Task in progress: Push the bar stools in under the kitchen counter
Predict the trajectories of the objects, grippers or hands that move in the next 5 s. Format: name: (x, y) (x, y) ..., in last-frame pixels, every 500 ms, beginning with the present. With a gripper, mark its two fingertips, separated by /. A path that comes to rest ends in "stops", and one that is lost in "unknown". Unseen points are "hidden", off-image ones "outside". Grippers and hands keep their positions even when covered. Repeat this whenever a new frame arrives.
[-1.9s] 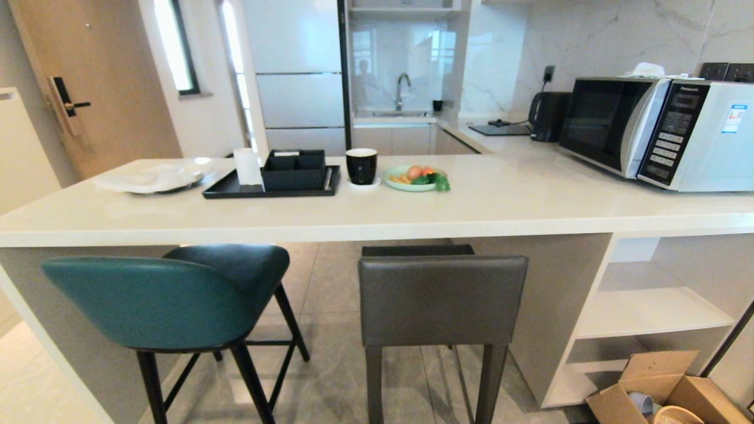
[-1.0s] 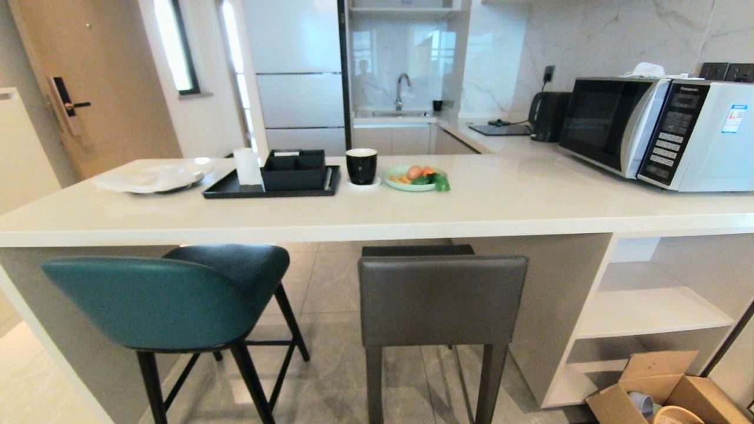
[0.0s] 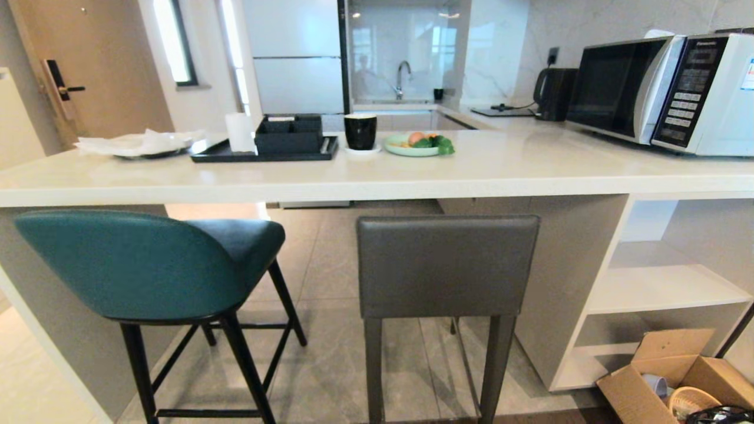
gray leather bar stool: (438, 300) (437, 294) (416, 294) (381, 294) (371, 299) (379, 319) (409, 339) (422, 347) stops
teal bar stool with black legs: (178, 293) (173, 286) (155, 286) (130, 285) (120, 290) (108, 309) (109, 326) (110, 333) stops
robot's left gripper: outside outside outside outside outside outside outside outside outside outside (124, 319)/(170, 347)
robot's right gripper: outside outside outside outside outside outside outside outside outside outside (673, 355)/(717, 332)

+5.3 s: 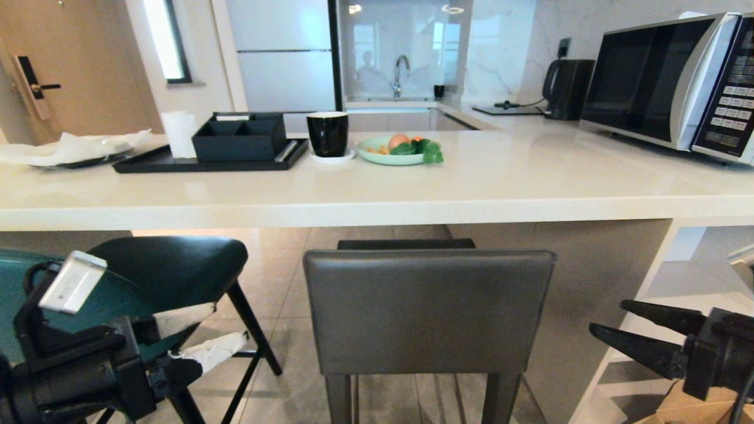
teal bar stool with black legs: (110, 333) (110, 333) (110, 333) (110, 333) (110, 333) (116, 324) (124, 312) (143, 292) (163, 271) (184, 250) (188, 247)
robot's left gripper: (216, 298)/(245, 326) (264, 299)/(272, 340) (310, 284)/(325, 319) (327, 279)/(343, 312) (342, 279)/(357, 314) (347, 279)/(362, 314) (352, 278)/(370, 313) (355, 280)/(376, 317) (352, 286)/(373, 326) (349, 286)/(371, 327) (345, 282)/(368, 321)
robot's right gripper: (590, 321)/(620, 297) (540, 316)/(552, 285) (534, 308)/(547, 281) (539, 301)/(553, 276) (512, 307)/(520, 278) (493, 310)/(497, 281) (480, 318)/(482, 284) (482, 324)/(483, 289) (484, 329)/(485, 294) stops

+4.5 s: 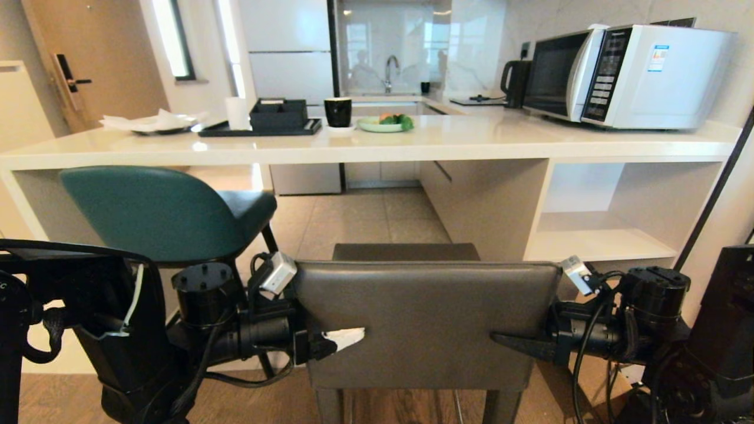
robot's left gripper: (349, 286)/(371, 326) (344, 281)/(367, 320) (312, 298)/(332, 335) (284, 310)/(303, 351) (207, 230)/(260, 249) (6, 198)/(98, 183) outside outside outside outside outside
robot's right gripper: (488, 334)/(488, 298) (490, 332)/(490, 295) (520, 325)/(522, 294) (565, 307)/(570, 284) (603, 222)/(645, 219) (716, 181)/outside outside outside outside outside outside

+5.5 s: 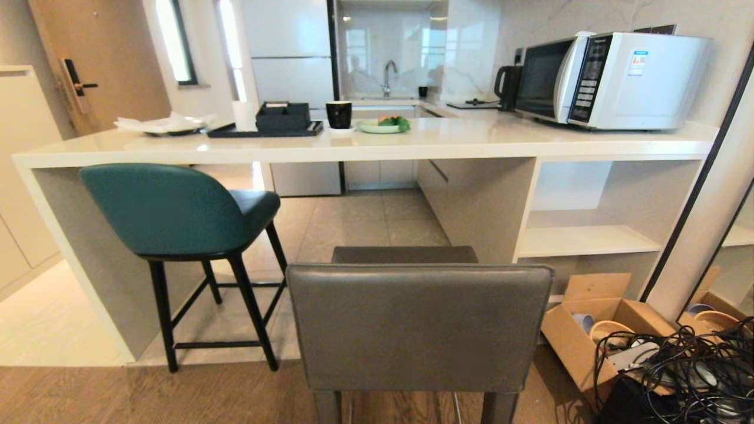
gray leather bar stool: (416, 360) (416, 360) (416, 360) (416, 360) (416, 360) (416, 360) (413, 360) (443, 358) (489, 357) (534, 355) (574, 354)
teal bar stool with black legs: (193, 245) (193, 245) (193, 245) (193, 245) (193, 245) (193, 245) (191, 246) (207, 246) (235, 246) (263, 246) (290, 246)

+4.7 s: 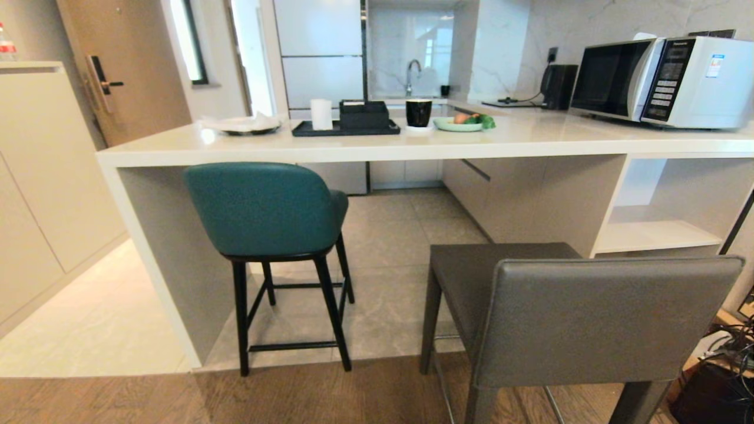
gray leather bar stool: (554, 355) (592, 353) (629, 349) (659, 346) (676, 360) (692, 378) (714, 398) (738, 413) (744, 417) stops
teal bar stool with black legs: (276, 246) (303, 246) (333, 246) (361, 246) (364, 258) (364, 272) (364, 291) (364, 311) (363, 318) stops

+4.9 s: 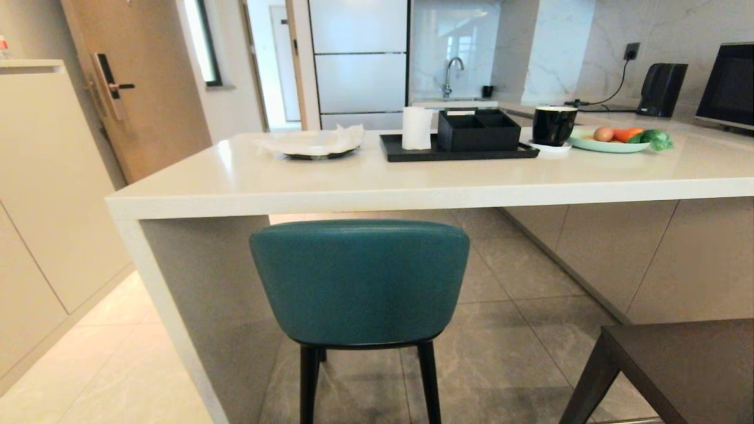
gray leather bar stool: (748, 419) (748, 419) (748, 419) (748, 419) (748, 419) (748, 419) (748, 419) (748, 419) (748, 419) (730, 406) (702, 384)
robot's left gripper: outside (115, 262)/(118, 262) (211, 256)/(212, 257) (241, 263)/(243, 263) (264, 254)/(265, 254) (268, 252)/(270, 252) (275, 256)/(276, 256) (273, 270)/(274, 271) (275, 271)/(276, 272) (284, 271)/(286, 271) (282, 269)/(283, 270)
robot's right gripper: outside (661, 267)/(663, 267) (529, 240)/(530, 240) (500, 244)/(500, 244) (488, 242)/(489, 242) (469, 232)/(470, 232) (449, 239)/(449, 239) (449, 242)/(449, 242) stops

